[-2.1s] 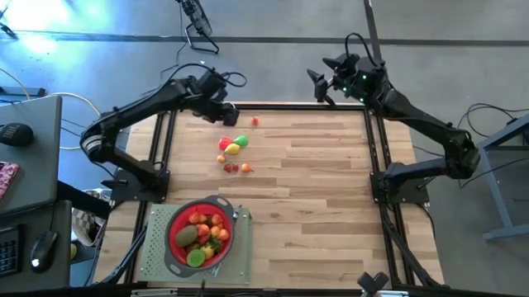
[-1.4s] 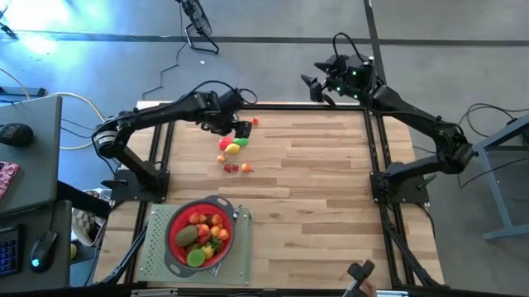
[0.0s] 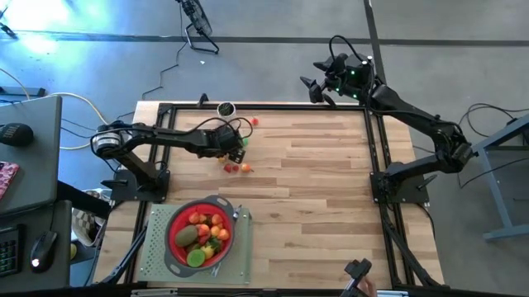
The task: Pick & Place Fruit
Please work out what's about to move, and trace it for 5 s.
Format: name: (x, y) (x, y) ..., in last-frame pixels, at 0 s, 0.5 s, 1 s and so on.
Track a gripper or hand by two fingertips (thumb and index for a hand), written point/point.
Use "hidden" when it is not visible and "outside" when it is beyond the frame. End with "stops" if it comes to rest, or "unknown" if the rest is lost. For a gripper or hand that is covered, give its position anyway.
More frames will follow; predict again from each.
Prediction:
yellow lemon: hidden hidden hidden hidden hidden (236, 142) (235, 146) (235, 152) (231, 152) stops
robot's left gripper: (223, 145)/(235, 150) (231, 150)/(242, 155) (235, 145)/(246, 150) (237, 145)/(248, 148) (236, 134)/(248, 137) (235, 134)/(246, 135) (230, 141)/(242, 140) (234, 140)/(246, 139) (223, 149)/(237, 147) stops

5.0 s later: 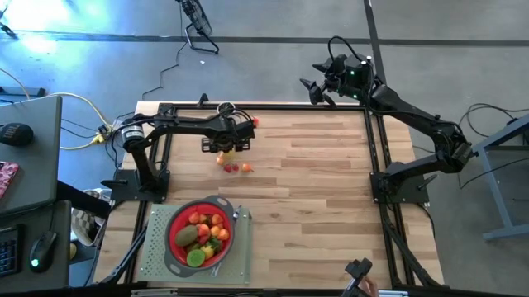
yellow lemon: (228, 154) (230, 158) (231, 159) (233, 159) (234, 159) (235, 157) (235, 156) (234, 152) (227, 140) (211, 122) (197, 140)
robot's left gripper: (221, 148)/(234, 147) (225, 152)/(238, 152) (224, 155)/(238, 155) (227, 158)/(241, 157) (227, 157)/(241, 156) (228, 157)/(241, 156) (231, 158)/(241, 158) (231, 156)/(241, 156) (230, 138)/(240, 138) (216, 122)/(223, 123) (200, 136)/(203, 140)

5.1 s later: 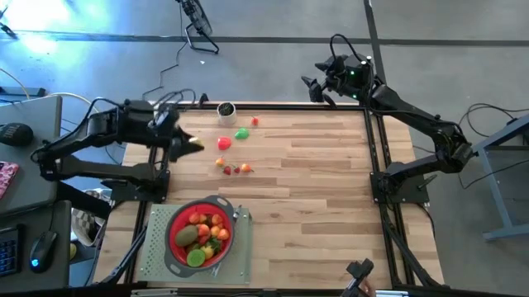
yellow lemon: (195, 143) (196, 182) (196, 214) (200, 225) (206, 236) (210, 243) stops
robot's left gripper: (201, 141)/(203, 146) (205, 178)/(206, 188) (203, 210)/(205, 221) (203, 216)/(204, 228) (202, 209)/(203, 223) (198, 173)/(200, 182) (201, 133)/(207, 137) (216, 109)/(223, 112) (224, 104)/(232, 106) (216, 116)/(224, 119) (217, 125)/(223, 132)
robot's right gripper: (302, 77)/(315, 65) (302, 79)/(314, 70) (300, 83)/(312, 74) (299, 84)/(311, 75) (299, 84)/(311, 75) (298, 86)/(310, 76) (297, 90)/(307, 76) (298, 89)/(309, 74) (303, 84)/(314, 69) (305, 80)/(317, 66) (305, 77)/(317, 63)

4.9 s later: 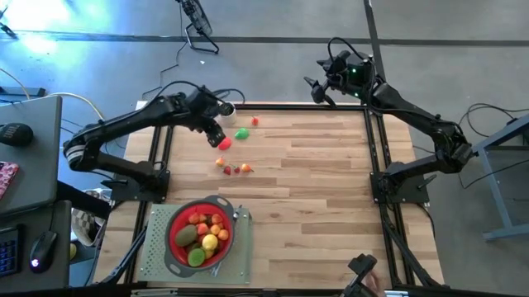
robot's left gripper: (216, 123)/(222, 130) (219, 129)/(224, 137) (219, 137)/(223, 145) (223, 142)/(227, 150) (222, 140)/(227, 149) (217, 138)/(227, 153) (218, 144)/(229, 157) (215, 140)/(229, 148) (214, 139)/(227, 149) (212, 141)/(230, 142) (219, 139)/(237, 135)

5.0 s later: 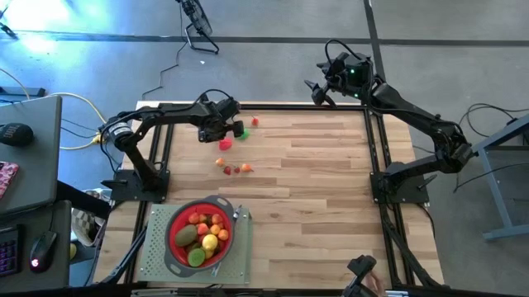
robot's left gripper: (219, 139)/(237, 135) (215, 139)/(233, 135) (214, 141)/(232, 137) (216, 145)/(234, 141) (216, 143)/(234, 139) (217, 144)/(235, 141) (215, 148)/(233, 144) (217, 149)/(231, 146) (218, 149)/(230, 146) (217, 148)/(229, 146) (221, 142)/(234, 141)

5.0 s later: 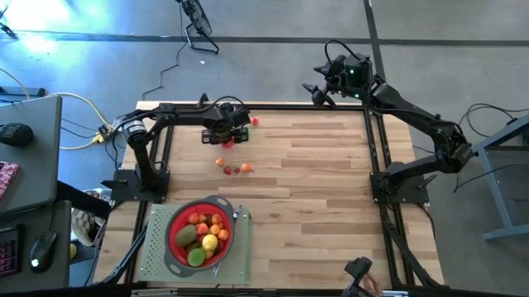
red apple half: (227, 142) (228, 141) (222, 149) (214, 161) (208, 174) (206, 195) (204, 215) stops
human hand: (361, 283)/(366, 274) (361, 283)/(366, 274) (362, 284)/(367, 275) (364, 285)/(369, 276) (365, 286)/(370, 277) (365, 286)/(370, 278) (365, 286)/(370, 279) (365, 286)/(370, 279) (366, 287)/(371, 280) (368, 289)/(373, 282) (368, 291)/(374, 284)
robot's left gripper: (221, 142)/(234, 141) (222, 140)/(235, 141) (226, 129)/(239, 132) (211, 135)/(222, 143) (206, 174)/(210, 188) (206, 202)/(211, 218) (204, 216)/(209, 234) (205, 216)/(209, 234) (209, 212)/(213, 225) (225, 175)/(230, 186) (226, 135)/(232, 145)
robot's right gripper: (303, 84)/(314, 70) (303, 84)/(314, 70) (303, 84)/(314, 70) (304, 83)/(315, 69) (306, 78)/(320, 68) (306, 79)/(320, 69) (307, 81)/(320, 72) (307, 81)/(320, 72) (307, 82)/(320, 73) (309, 90)/(322, 80) (310, 91)/(323, 81)

